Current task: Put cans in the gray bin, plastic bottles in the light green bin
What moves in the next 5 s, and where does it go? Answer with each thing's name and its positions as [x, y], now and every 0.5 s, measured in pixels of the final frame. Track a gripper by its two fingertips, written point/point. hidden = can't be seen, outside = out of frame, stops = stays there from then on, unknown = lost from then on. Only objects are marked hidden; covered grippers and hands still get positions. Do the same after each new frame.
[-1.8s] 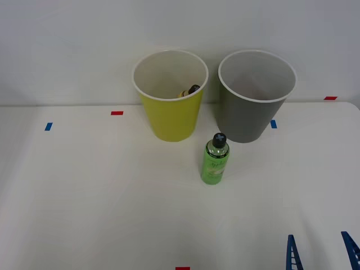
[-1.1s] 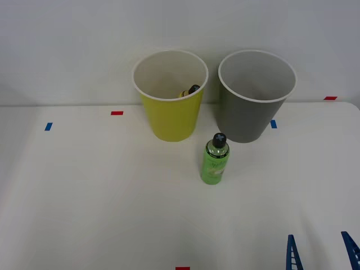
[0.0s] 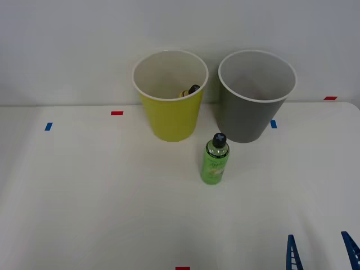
robot's right gripper: [293, 240]/[342, 237] [293, 240]/[341, 237] [287, 248]/[333, 241] [277, 248]/[323, 239] [243, 220]/[282, 208] [221, 198]/[257, 185] [206, 173]/[240, 162] [196, 161]/[228, 149] [197, 159]/[230, 148] stops

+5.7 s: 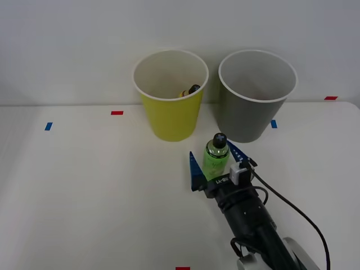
green plastic bottle: [215, 161] [215, 161] [215, 161] [216, 160] [219, 156] [224, 142] [220, 108] [199, 72] [183, 49] [173, 37] [164, 36]
robot's right gripper: [193, 154]/[226, 144] [195, 154]/[229, 143] [200, 153]/[223, 146] [208, 150]/[214, 149] [208, 150]/[215, 148] [217, 131]/[224, 130] [214, 89]/[220, 89] [190, 49]/[197, 50] [178, 28]/[185, 29] [163, 21]/[169, 21] [155, 12]/[168, 13]

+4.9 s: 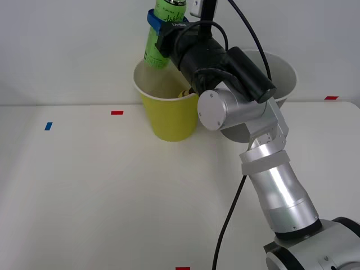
green plastic bottle: [164, 26] [165, 100] [160, 101] stops
robot's right gripper: [157, 12]/[166, 13] [140, 11]/[179, 14] [141, 7]/[180, 11] outside/[182, 4] [155, 10]/[195, 12] [194, 40]/[232, 40] [232, 87]/[270, 85] [255, 127]/[294, 126] [276, 150]/[319, 152] [296, 162]/[339, 170] [289, 171]/[327, 183]

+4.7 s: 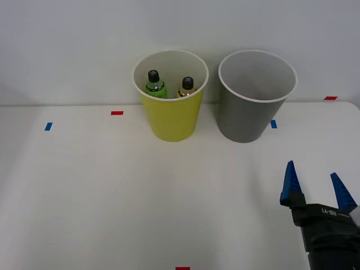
robot's right gripper: [293, 166]/[332, 177] [285, 173]/[324, 185] [285, 184]/[323, 192] [262, 209]/[299, 210] [258, 219]/[295, 215] [274, 219]/[307, 220] [269, 229]/[295, 228] [272, 232]/[292, 232] [270, 234]/[300, 234] [267, 243]/[306, 238] [291, 243]/[336, 248]

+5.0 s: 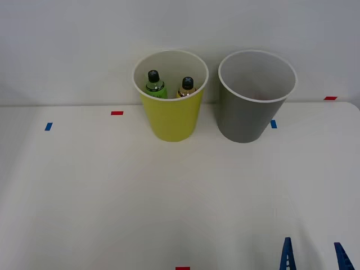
robot's right gripper: [291, 243]/[336, 248] [294, 235]/[341, 238] [268, 235]/[317, 226] [268, 236]/[317, 225] stops

